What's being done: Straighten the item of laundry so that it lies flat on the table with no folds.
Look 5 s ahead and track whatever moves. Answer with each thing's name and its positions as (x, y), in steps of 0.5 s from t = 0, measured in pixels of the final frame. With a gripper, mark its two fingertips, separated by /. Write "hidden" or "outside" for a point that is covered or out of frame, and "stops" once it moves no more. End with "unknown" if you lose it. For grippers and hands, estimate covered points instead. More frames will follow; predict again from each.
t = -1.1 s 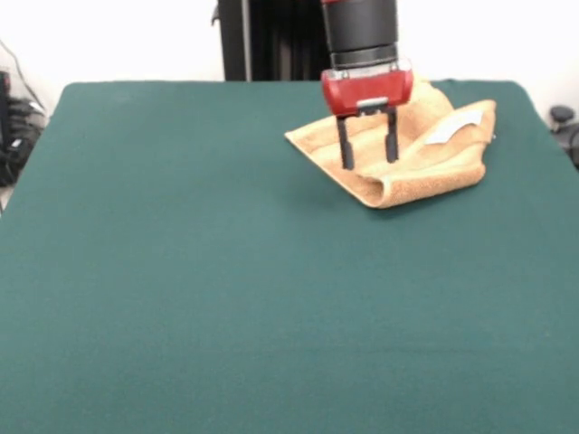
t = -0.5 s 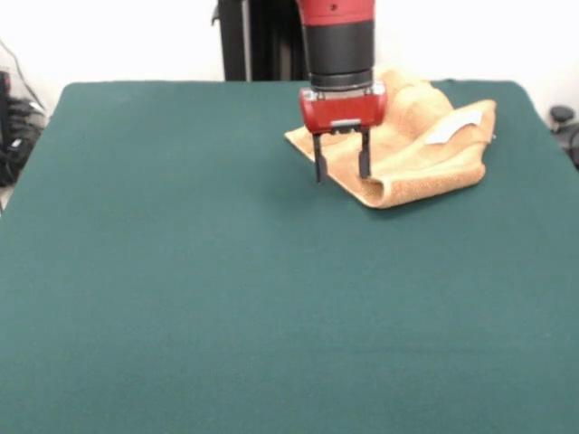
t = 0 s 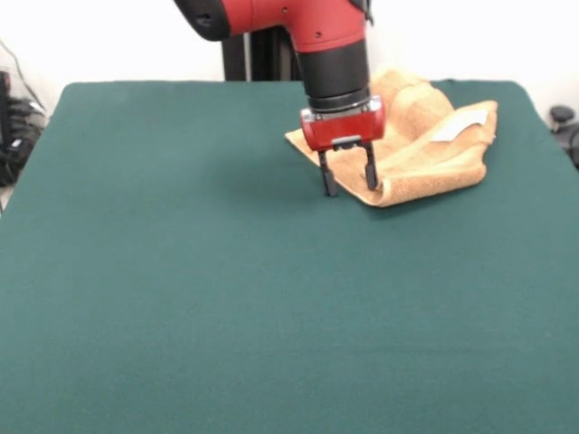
gripper: (365, 176)/(334, 180) (372, 186)/(341, 191) (372, 186)/(342, 191) (360, 167)/(329, 170) (367, 151)/(333, 154) (387, 155)/(354, 159) (399, 162)/(368, 167) (405, 172)/(375, 179) (404, 176)/(374, 181) (404, 182)/(384, 184) (398, 183)/(395, 183)

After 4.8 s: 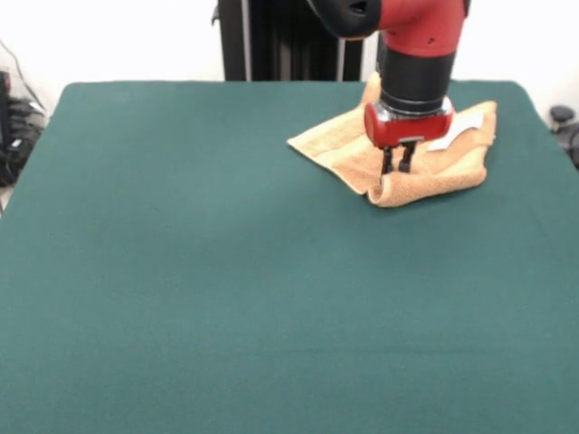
orange towel: (404, 146) (389, 143) (365, 141) (334, 138) (331, 145) (347, 159) (359, 165) (350, 161) (341, 160) (335, 164) (326, 165)
gripper: (397, 183)/(395, 183) (364, 175)/(361, 175) (294, 133)/(291, 132) (270, 102)/(267, 102) (285, 118)/(282, 118) (312, 145)/(310, 145) (316, 148)/(313, 148) (297, 139)/(295, 138) (279, 150)/(277, 149) (269, 172)/(267, 172) (264, 188)/(261, 188)

